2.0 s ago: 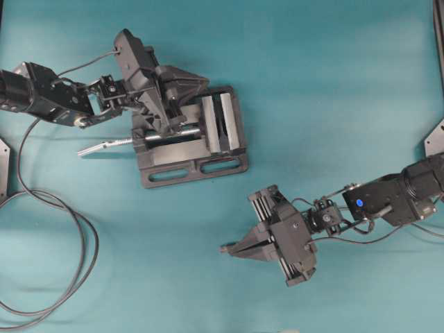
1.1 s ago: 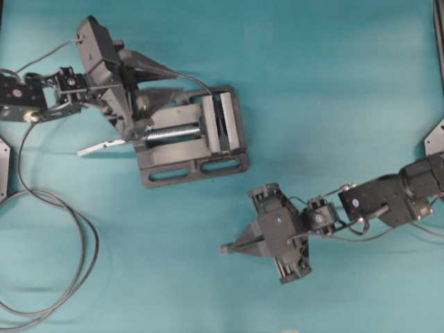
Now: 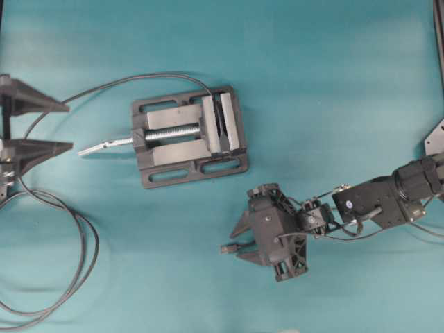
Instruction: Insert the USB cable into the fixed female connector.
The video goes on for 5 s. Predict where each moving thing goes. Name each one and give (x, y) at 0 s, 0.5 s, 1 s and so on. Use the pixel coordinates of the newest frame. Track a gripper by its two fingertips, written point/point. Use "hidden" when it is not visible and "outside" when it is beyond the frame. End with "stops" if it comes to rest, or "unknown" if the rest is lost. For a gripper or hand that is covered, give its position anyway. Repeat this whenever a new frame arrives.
black USB cable plug: (230, 248) (230, 248) (230, 248) (230, 249) (230, 249) (230, 250) (229, 249) (230, 229) (231, 200) (239, 189) (240, 188)
robot's left gripper: (67, 103)/(72, 151) (64, 108)/(69, 154) (64, 108)/(69, 154) (64, 109)/(69, 155) (64, 110)/(69, 156) (62, 117)/(68, 161) stops
robot's right gripper: (237, 263)/(228, 236) (242, 268)/(233, 242) (244, 265)/(238, 244) (245, 263)/(240, 249) (244, 262)/(240, 250) (243, 262)/(240, 250) (240, 255)/(239, 243) (232, 229)/(234, 217) (232, 203)/(239, 192) (240, 190)/(250, 183) (240, 191)/(251, 186)

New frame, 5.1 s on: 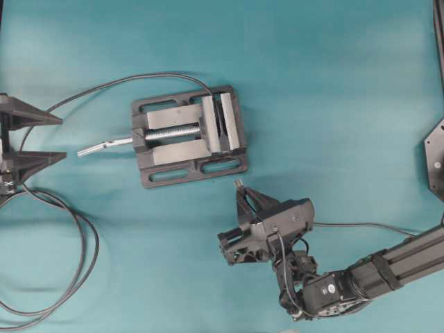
black USB cable plug: (241, 187) (238, 185) (235, 184) (233, 182) (232, 178) (231, 171) (229, 164) (228, 160) stops
robot's right gripper: (240, 190)/(251, 186) (237, 189)/(249, 185) (234, 186)/(246, 182) (231, 186)/(243, 182) (231, 180)/(243, 177) (229, 170)/(241, 167) (228, 166)/(241, 164) (226, 162)/(239, 160) (223, 161)/(235, 159) stops

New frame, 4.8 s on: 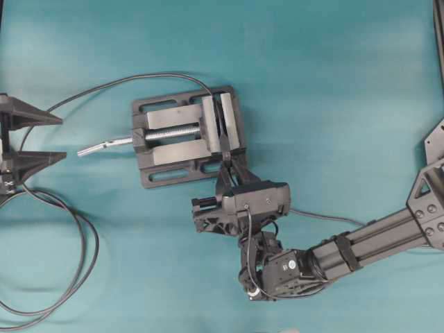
robot's right gripper: (222, 160)/(234, 158) (221, 157)/(233, 155) (220, 153)/(232, 150) (219, 150)/(231, 148) (219, 150)/(231, 148) (215, 153)/(227, 150) (204, 155)/(231, 149) (197, 155)/(232, 147) (195, 166)/(230, 155) (203, 188)/(236, 171) (225, 202)/(251, 176)

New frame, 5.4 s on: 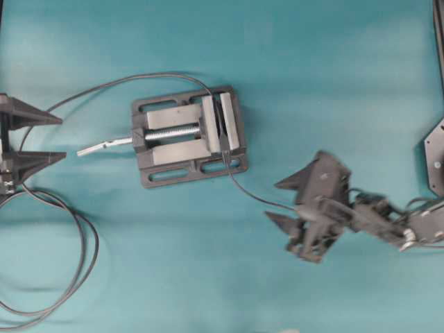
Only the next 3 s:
robot's right gripper: (264, 213)/(278, 179) (319, 171)/(324, 135) (356, 154)/(358, 118) (357, 150)/(361, 116) (358, 155)/(360, 120) (359, 156)/(360, 122) (361, 158)/(362, 125)

